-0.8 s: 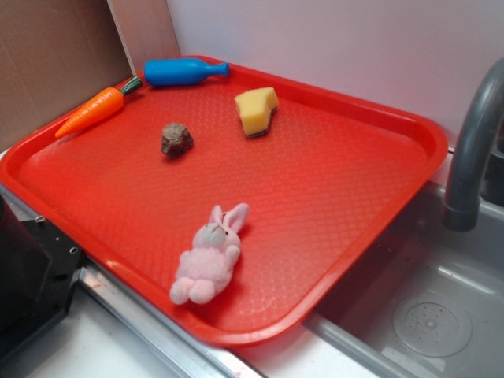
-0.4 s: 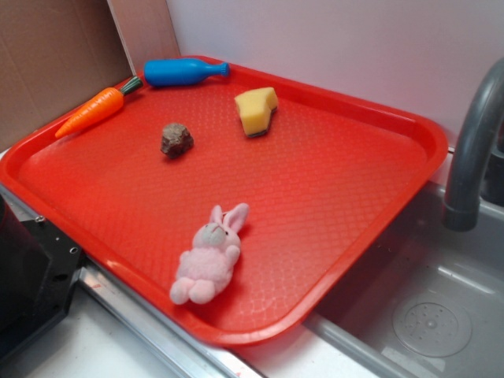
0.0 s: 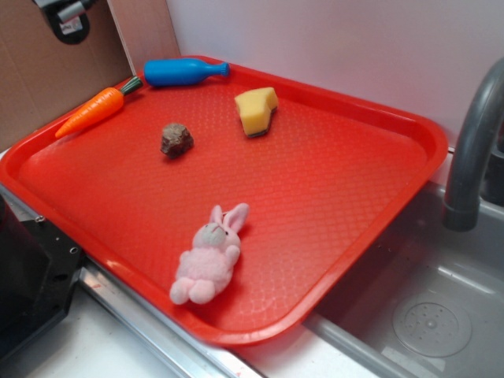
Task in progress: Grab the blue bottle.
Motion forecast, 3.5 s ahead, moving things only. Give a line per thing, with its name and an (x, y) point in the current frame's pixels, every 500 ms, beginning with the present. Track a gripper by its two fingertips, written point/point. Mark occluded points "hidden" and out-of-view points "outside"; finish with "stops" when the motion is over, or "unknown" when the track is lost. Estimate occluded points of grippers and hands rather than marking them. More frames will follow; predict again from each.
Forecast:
blue plastic bottle: (183, 72) (183, 72) (183, 72) (183, 72) (182, 74) (180, 78) (157, 65) (100, 29)
orange toy carrot: (98, 108) (98, 108) (98, 108) (98, 108) (97, 108) (95, 109) (88, 113) (73, 123)
robot's right gripper: (52, 5)/(77, 31) (69, 16)/(91, 42) (70, 16)/(92, 43) (143, 26)/(155, 60) (168, 35)/(175, 67) (172, 64)/(177, 90) (144, 90)/(152, 106) (86, 47)/(106, 61)

